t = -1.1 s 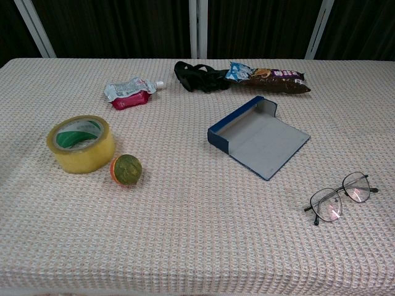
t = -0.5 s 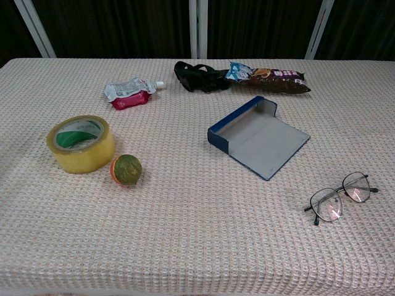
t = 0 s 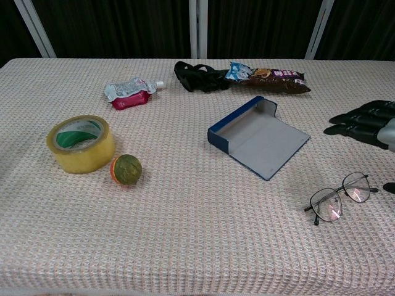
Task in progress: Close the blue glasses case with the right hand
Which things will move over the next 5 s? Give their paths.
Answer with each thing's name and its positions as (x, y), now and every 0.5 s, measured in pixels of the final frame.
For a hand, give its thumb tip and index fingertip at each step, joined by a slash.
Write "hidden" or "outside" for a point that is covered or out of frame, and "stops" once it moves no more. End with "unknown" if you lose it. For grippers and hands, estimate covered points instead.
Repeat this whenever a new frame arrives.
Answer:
wire-rimmed eyeglasses: (341, 197) (341, 197) (339, 197) (339, 196) (337, 189) (320, 167) (276, 131) (254, 127) (248, 128) stops
right robot hand: (383, 187)/(324, 131) (349, 199)/(301, 160) (339, 197)/(316, 178) (337, 193)/(325, 184) (336, 186)/(332, 183) (321, 165)/(319, 162) (275, 128)/(273, 126) (255, 124)/(252, 121) (251, 121)/(243, 119) (264, 123)/(233, 89) (295, 149)/(254, 102)

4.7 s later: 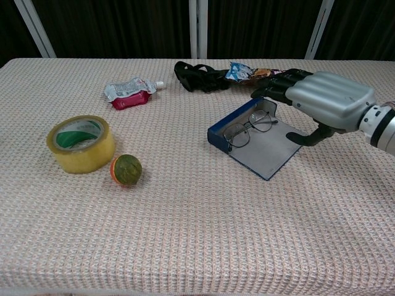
wire-rimmed eyeglasses: (248, 128) (248, 128) (244, 126) (235, 121) (228, 117) (230, 118) (262, 135) (287, 152) (285, 156) (281, 157) hidden
blue glasses case: (258, 136) (258, 136) (252, 133) (243, 126) (234, 120) (231, 119) (267, 136) (294, 148) (289, 153) (282, 155) (281, 155)
right robot hand: (286, 135)/(251, 96) (301, 158)/(256, 106) (285, 155)/(246, 112) (272, 145)/(248, 122) (260, 136)/(249, 130) (253, 128)/(248, 127) (292, 131)/(286, 130) (310, 131)/(304, 127) (303, 136)/(294, 132) (288, 140)/(268, 115) (320, 121)/(302, 66)

